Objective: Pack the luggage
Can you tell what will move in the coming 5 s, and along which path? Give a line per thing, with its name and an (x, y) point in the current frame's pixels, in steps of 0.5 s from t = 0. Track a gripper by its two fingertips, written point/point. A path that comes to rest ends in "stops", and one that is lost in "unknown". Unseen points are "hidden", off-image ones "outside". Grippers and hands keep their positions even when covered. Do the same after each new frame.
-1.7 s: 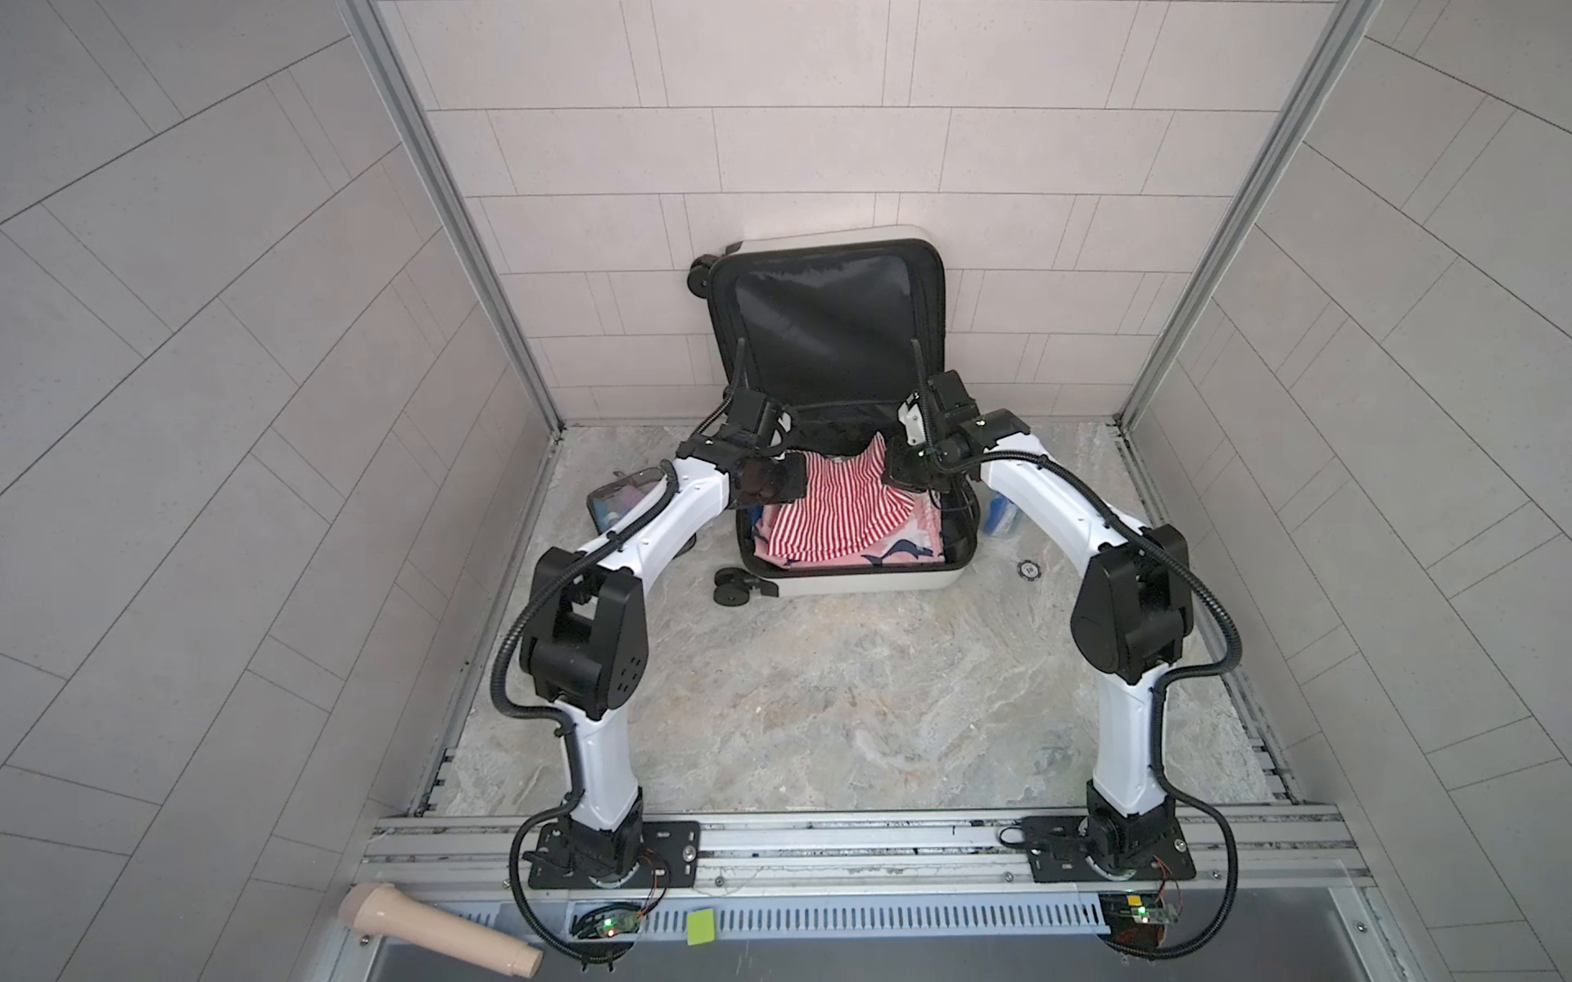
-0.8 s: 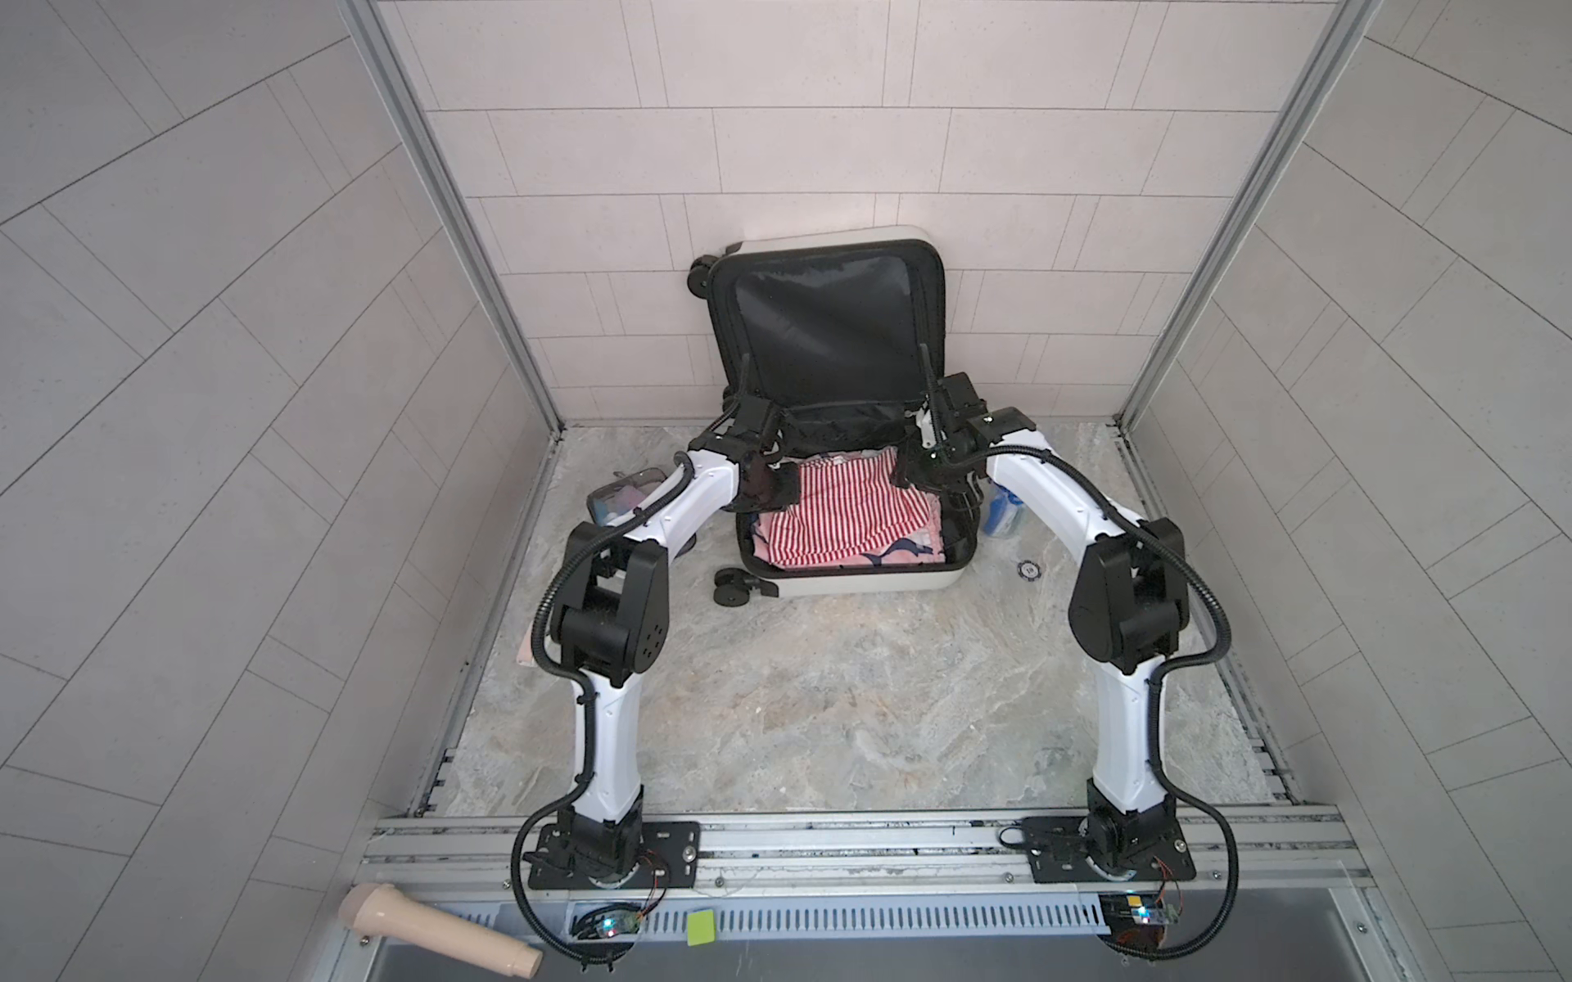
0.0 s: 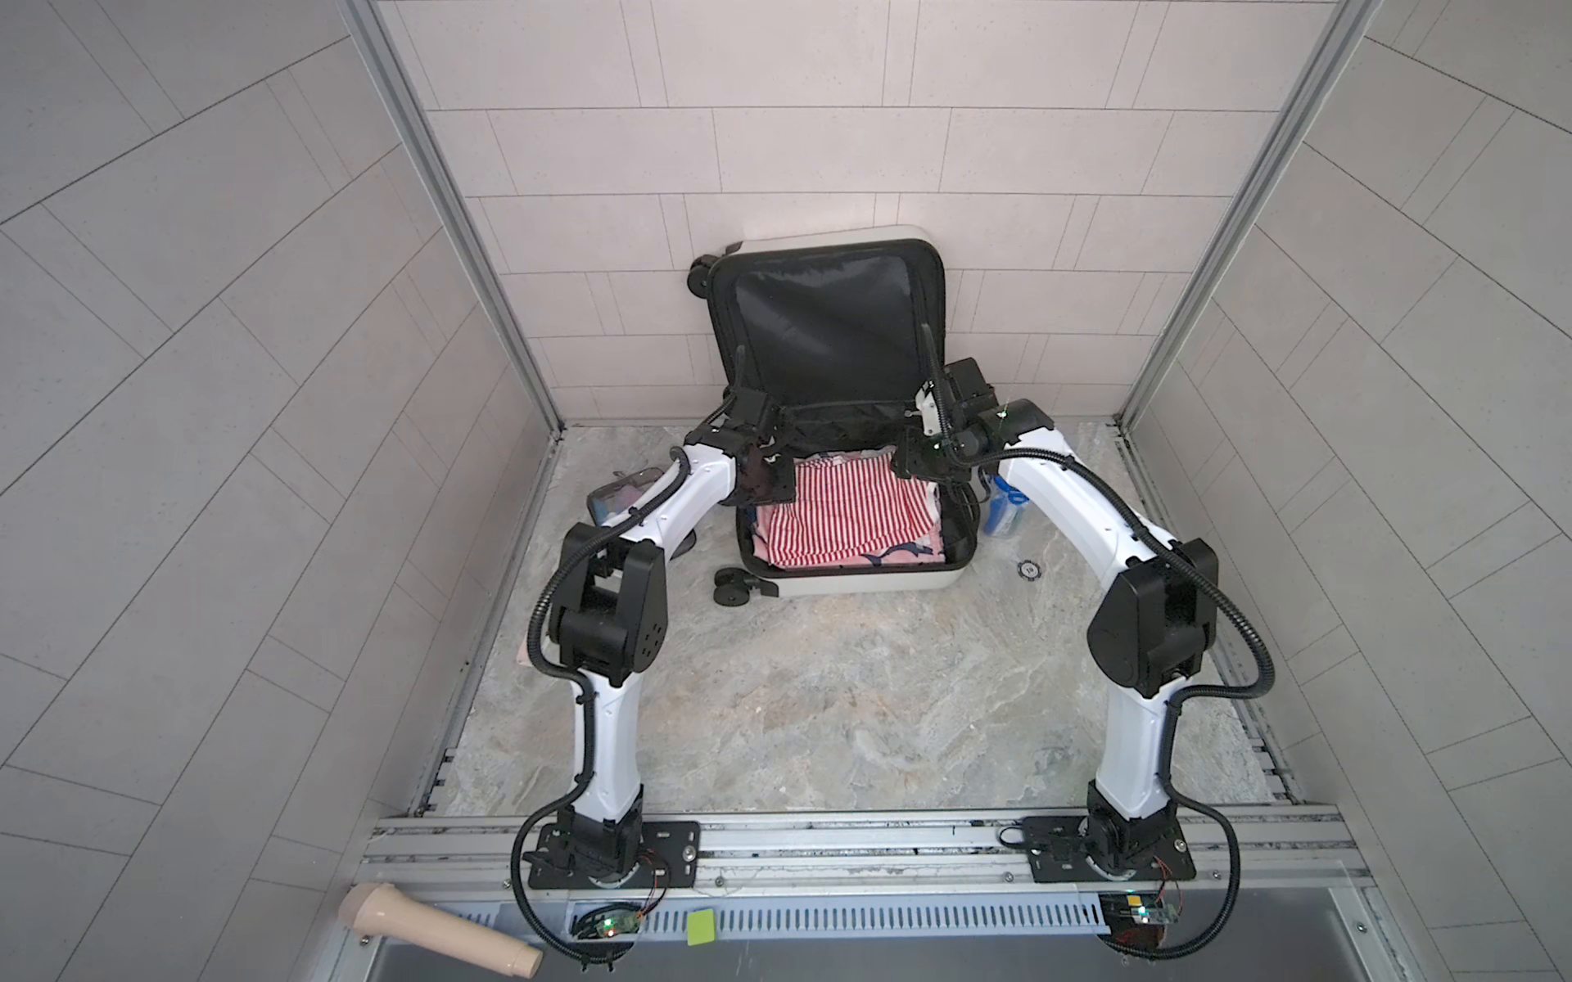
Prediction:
left gripper: (789, 469)/(789, 496) (803, 475)/(802, 497) (813, 482)/(810, 502) (803, 472)/(800, 493) (765, 446)/(765, 473) (708, 468)/(710, 499) (645, 497)/(652, 524) (619, 507)/(631, 532) (609, 506)/(622, 529) (602, 499)/(613, 519) (597, 490)/(605, 507)
right gripper: (894, 452)/(897, 476) (888, 465)/(891, 488) (884, 476)/(887, 498) (884, 469)/(887, 490) (893, 448)/(897, 474) (908, 459)/(913, 489) (897, 475)/(904, 505) (849, 519)/(861, 550) (833, 528)/(846, 560) (826, 526)/(839, 558) (817, 524)/(831, 555)

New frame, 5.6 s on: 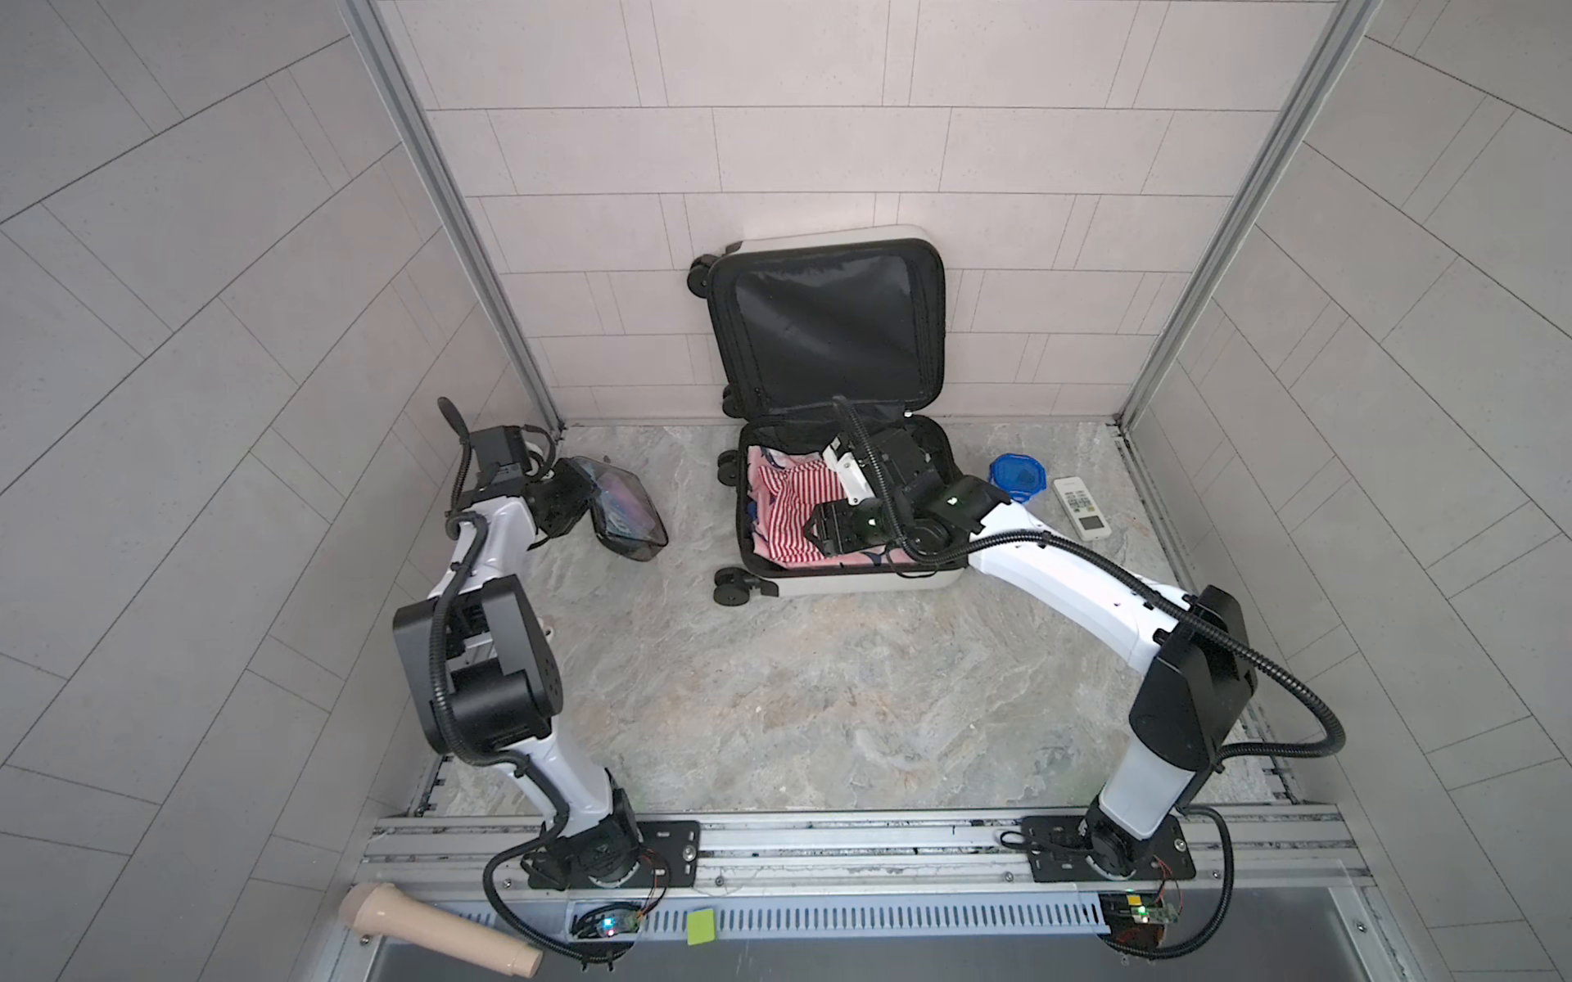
clear toiletry pouch with black trim: (621, 508) (656, 469) (732, 449) (802, 434) (809, 425) (814, 444) (815, 481) (812, 504) stops
left gripper: (589, 479)/(594, 491) (620, 442)/(625, 454) (698, 425)/(700, 437) (771, 412)/(771, 424) (782, 403)/(782, 415) (783, 421)/(783, 434) (783, 458)/(783, 471) (780, 486)/(780, 498) (773, 481)/(771, 502) (783, 471)/(781, 498) (811, 491)/(808, 511)
right gripper: (806, 520)/(820, 552) (814, 508)/(827, 538) (828, 470)/(845, 501) (841, 435)/(862, 467) (845, 436)/(863, 469) (848, 444)/(866, 475) (850, 471)/(870, 497) (843, 493)/(866, 516) (844, 494)/(866, 517) (860, 489)/(879, 511) (965, 449)/(973, 476)

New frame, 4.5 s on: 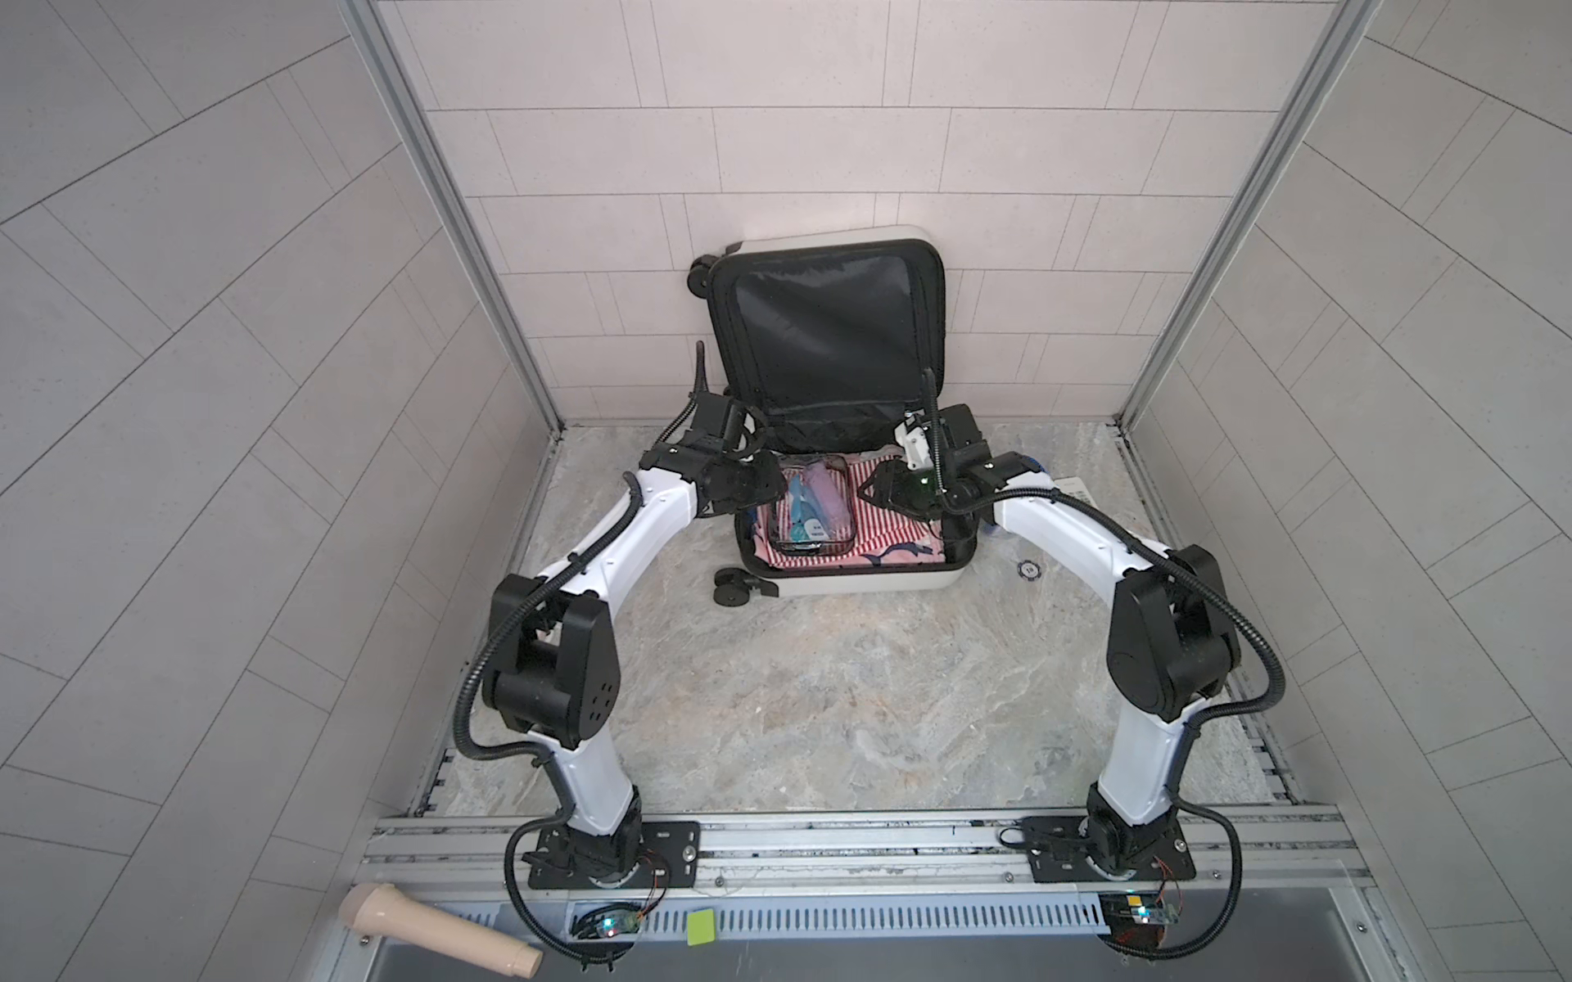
left gripper: (783, 471)/(781, 498) (811, 491)/(808, 511) (813, 493)/(810, 513) (801, 483)/(799, 511) (845, 572)/(837, 613) (854, 594)/(844, 638) (851, 594)/(841, 640) (850, 594)/(840, 641) (850, 594)/(840, 641) (855, 594)/(845, 638) (888, 543)/(880, 586)
right gripper: (860, 489)/(879, 511) (965, 449)/(973, 476) (1017, 464)/(1023, 491) (1016, 448)/(1017, 479) (999, 440)/(997, 478) (988, 436)/(986, 475) (982, 437)/(981, 475) (980, 444)/(980, 479) (980, 447)/(980, 481) (985, 449)/(985, 484) (987, 433)/(987, 471)

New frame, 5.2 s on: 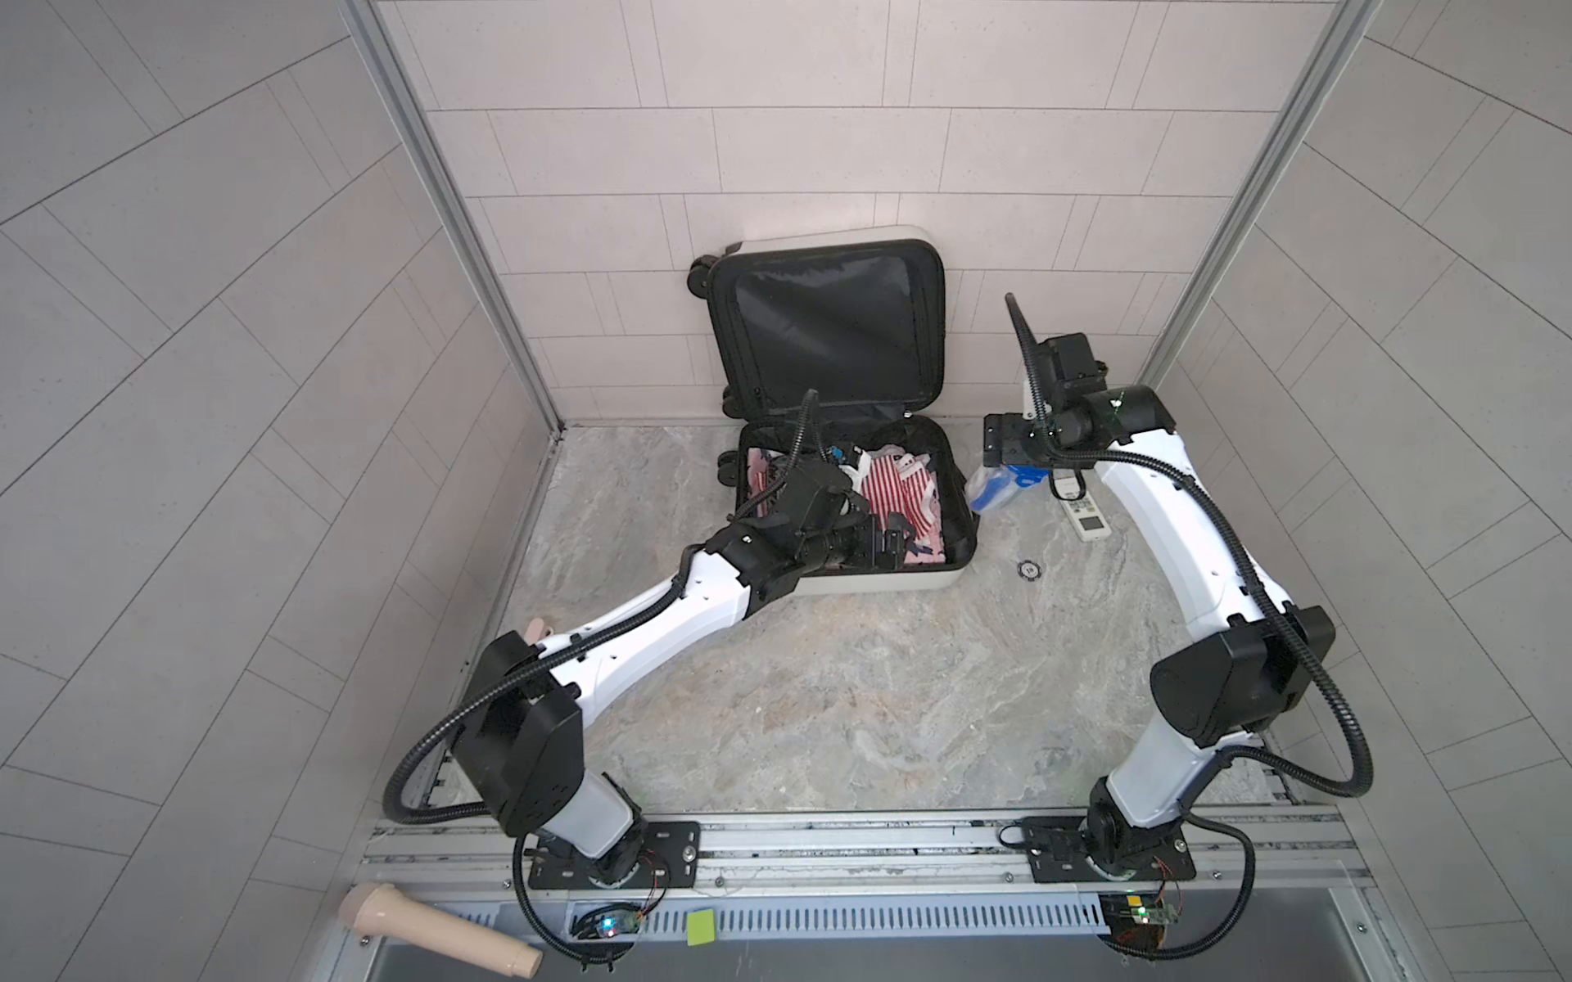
clear container with blue lid: (1005, 481) (945, 506) (930, 516) (919, 510) (913, 504) (908, 497) (902, 496) (894, 498) stops
left gripper: (901, 523)/(894, 565) (893, 518)/(885, 560) (885, 518)/(877, 559) (874, 517)/(867, 558) (854, 507)/(847, 549) (834, 498)/(827, 540) stops
right gripper: (987, 427)/(987, 466) (915, 453)/(926, 490) (893, 458)/(905, 493) (884, 451)/(895, 486) (894, 450)/(904, 485) (904, 449)/(912, 484) (897, 452)/(905, 485) (887, 454)/(897, 486) (887, 457)/(894, 486) (884, 479)/(889, 506) (879, 498)/(884, 523)

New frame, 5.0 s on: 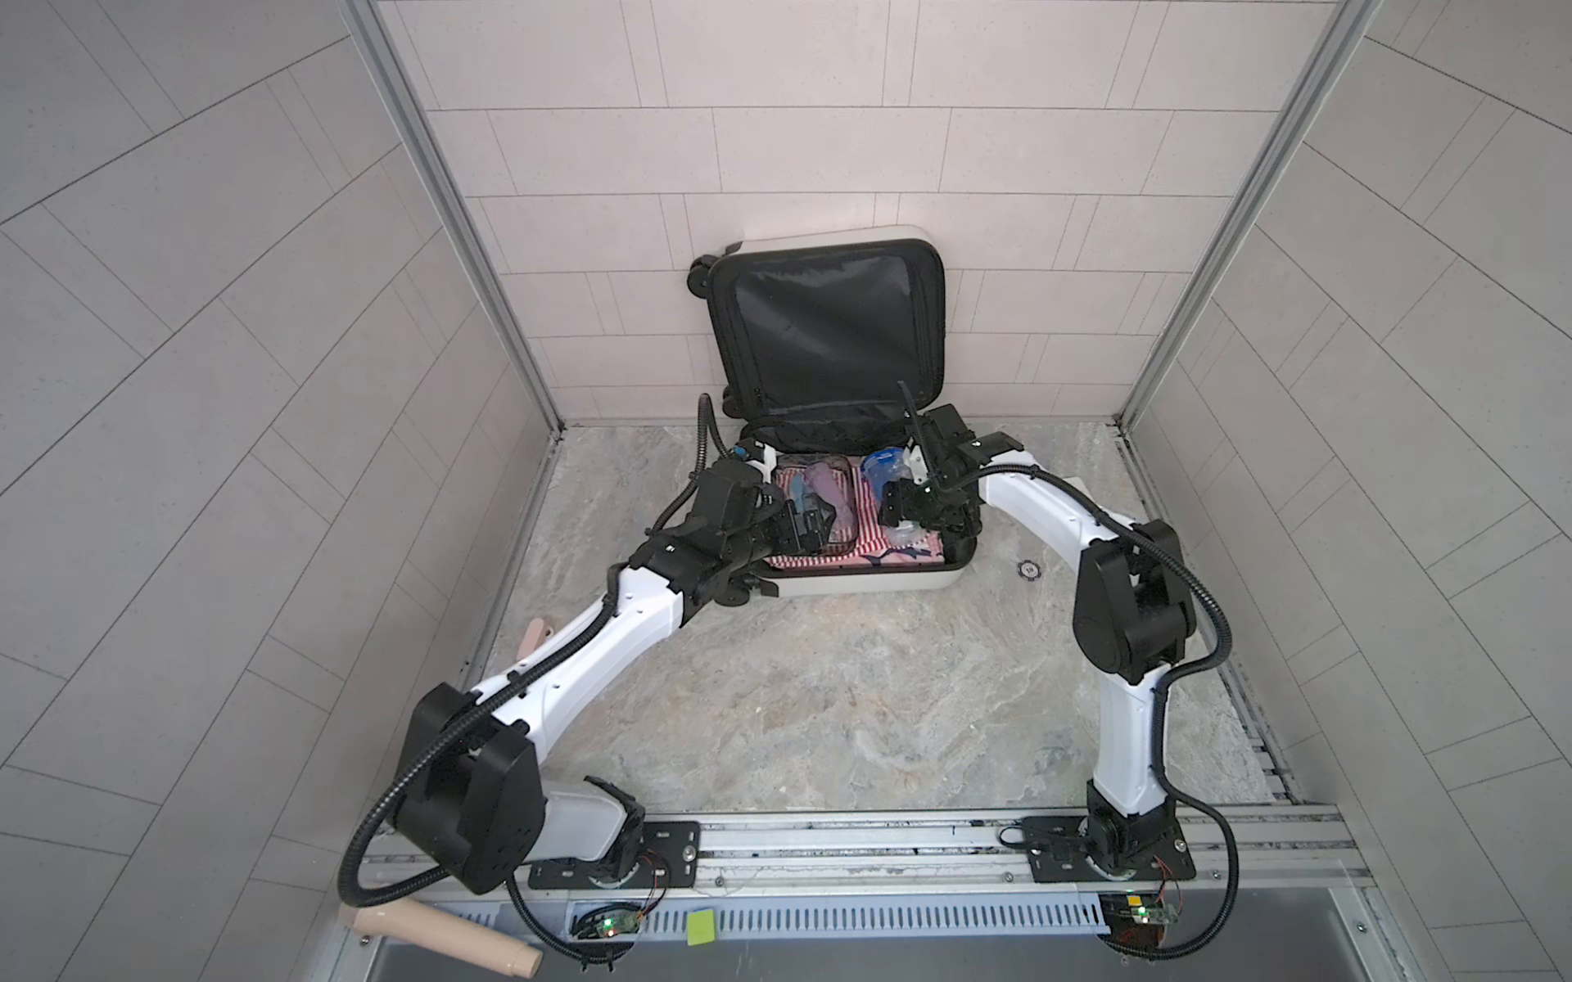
left gripper: (828, 506)/(818, 545) (819, 501)/(810, 540) (809, 495)/(802, 535) (781, 475)/(777, 513) (746, 448)/(746, 485) (734, 451)/(736, 487) (743, 476)/(743, 510) (738, 427)/(738, 457) (733, 378)/(733, 405) (728, 344)/(729, 368) (725, 331)/(726, 355)
right gripper: (879, 498)/(884, 523) (879, 480)/(885, 505) (879, 462)/(886, 486) (877, 458)/(886, 482) (875, 463)/(885, 485) (897, 464)/(905, 488) (975, 483)/(978, 513) (963, 421)/(965, 452) (951, 359)/(953, 390) (943, 319)/(945, 350) (942, 312)/(943, 341)

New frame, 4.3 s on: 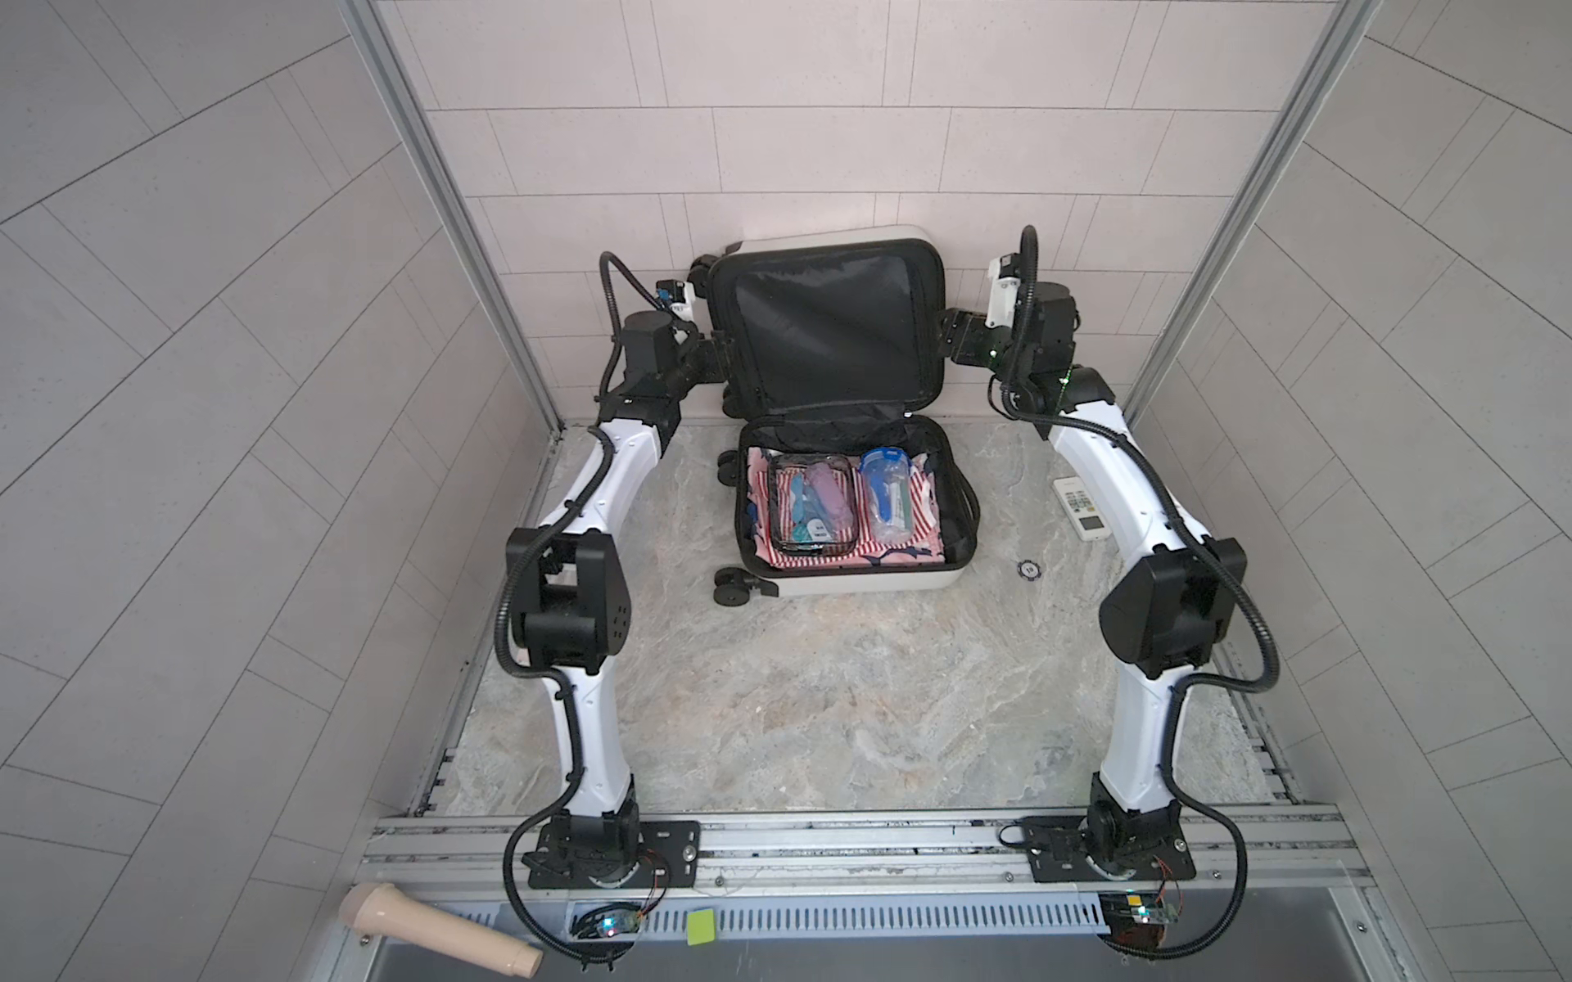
red and white striped shirt: (845, 508) (845, 508) (845, 508) (845, 508) (845, 508) (850, 520) (860, 545) stops
clear toiletry pouch with black trim: (811, 506) (811, 506) (811, 506) (811, 506) (811, 506) (818, 518) (830, 545) stops
clear container with blue lid: (889, 496) (889, 496) (889, 496) (889, 496) (889, 496) (894, 508) (906, 528) stops
white hard-shell suitcase: (840, 415) (840, 415) (840, 415) (840, 415) (842, 415) (852, 425) (867, 454) (872, 464) (876, 474) (881, 490) (884, 503)
left gripper: (730, 349)/(730, 373) (726, 336)/(727, 360) (722, 324)/(724, 347) (721, 315)/(723, 337) (727, 317)/(730, 339) (739, 334)/(742, 356) (749, 385)/(752, 408) (753, 411)/(755, 433) (756, 437)/(758, 459) (762, 479)/(765, 501) (760, 512)/(762, 534)
right gripper: (943, 322)/(946, 354) (942, 315)/(944, 345) (941, 308)/(942, 336) (943, 302)/(943, 329) (953, 304)/(953, 331) (973, 334)/(970, 361) (987, 373)/(982, 400) (965, 488)/(972, 521) (943, 603)/(962, 641) (944, 642)/(956, 681) (948, 634)/(952, 667)

